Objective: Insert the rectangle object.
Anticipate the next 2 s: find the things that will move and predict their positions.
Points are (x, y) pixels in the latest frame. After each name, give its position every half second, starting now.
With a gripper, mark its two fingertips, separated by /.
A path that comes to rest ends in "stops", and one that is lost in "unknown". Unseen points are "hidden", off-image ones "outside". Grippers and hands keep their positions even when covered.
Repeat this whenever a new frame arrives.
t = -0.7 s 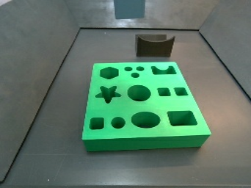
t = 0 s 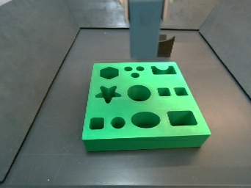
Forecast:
blue rectangular block: (146, 27) (160, 63) (179, 88) (192, 97) (195, 99)
gripper: (156, 18)/(133, 19) (171, 60)/(150, 60) (194, 87)/(171, 87) (207, 97)/(183, 97) (201, 98)/(178, 99)

